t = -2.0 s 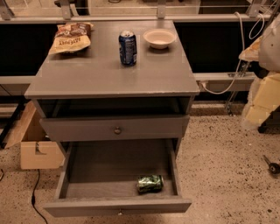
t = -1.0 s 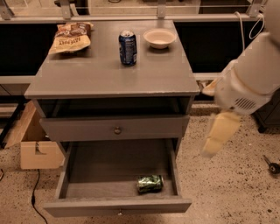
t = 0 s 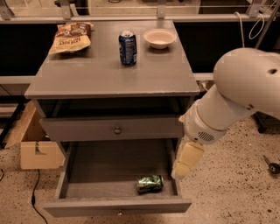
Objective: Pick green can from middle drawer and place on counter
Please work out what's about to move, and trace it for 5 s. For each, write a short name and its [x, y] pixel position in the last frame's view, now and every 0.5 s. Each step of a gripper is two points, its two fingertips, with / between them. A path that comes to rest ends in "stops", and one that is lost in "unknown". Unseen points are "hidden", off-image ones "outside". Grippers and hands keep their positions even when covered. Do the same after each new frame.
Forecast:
green can: [150, 184] [150, 184] [150, 184] [150, 184] [150, 184] [150, 184] [150, 184] [150, 184] [150, 185] [146, 179] [146, 179]
robot gripper with yellow fingers: [176, 177]/[179, 119] [168, 184]/[172, 133] [162, 188]/[166, 141] [157, 190]/[161, 146] [152, 193]/[155, 151] [152, 190]/[152, 150] [152, 187]/[149, 149] [152, 190]/[148, 153] [150, 193]/[147, 156] [146, 187]/[145, 165] [146, 185]/[145, 169]

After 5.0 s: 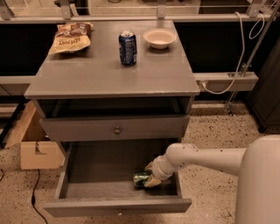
green can: [146, 179] [151, 177] [163, 168] [167, 165] [171, 158] [176, 137] [176, 114] [175, 109] [167, 89] [160, 71] [159, 60]
robot gripper with yellow fingers: [146, 185]/[145, 169] [152, 185]/[150, 167] [166, 176]/[163, 158] [169, 173]/[166, 154] [174, 167]/[171, 147] [179, 147]/[176, 126] [179, 124]/[175, 103] [178, 119]/[174, 97] [170, 99]/[166, 76] [162, 80]/[158, 58] [158, 70]/[156, 49]

